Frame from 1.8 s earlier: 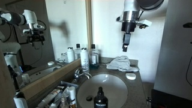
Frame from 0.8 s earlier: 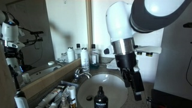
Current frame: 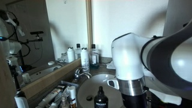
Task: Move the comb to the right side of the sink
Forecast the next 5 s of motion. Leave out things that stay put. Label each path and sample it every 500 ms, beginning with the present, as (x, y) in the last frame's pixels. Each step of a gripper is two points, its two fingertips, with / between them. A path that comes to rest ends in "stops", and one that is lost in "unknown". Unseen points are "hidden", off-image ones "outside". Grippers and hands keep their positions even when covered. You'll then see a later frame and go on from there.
gripper: outside outside outside outside outside (128, 106)/outside (124, 101)/outside outside stops

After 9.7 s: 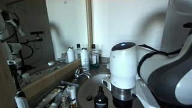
black wide-tooth comb: hidden hidden hidden (129, 107) (130, 104) (131, 100) (131, 91) (128, 81) (123, 70) (119, 62) (117, 59)
gripper: outside (119, 107)/outside (117, 99)/outside (119, 104)/outside outside (126, 102)/(126, 102) (127, 89)/(127, 89) (124, 76)/(124, 76) (121, 63)/(121, 63) (119, 57)/(119, 57) (118, 55)/(118, 55)

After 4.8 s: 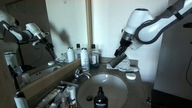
black wide-tooth comb: (118, 60) (115, 56) (115, 56) (114, 55) (114, 54) (113, 52) (110, 55) (107, 58) (104, 61) stops
gripper: (118, 56)/(118, 56) (116, 52)/(116, 52) (115, 52)/(115, 52) (116, 52)/(116, 52) (114, 51)/(114, 51) (113, 49)/(113, 49) (110, 52)/(110, 52) (107, 54)/(107, 54) (107, 54)/(104, 57) (108, 54)/(103, 58) (110, 50)/(105, 54)

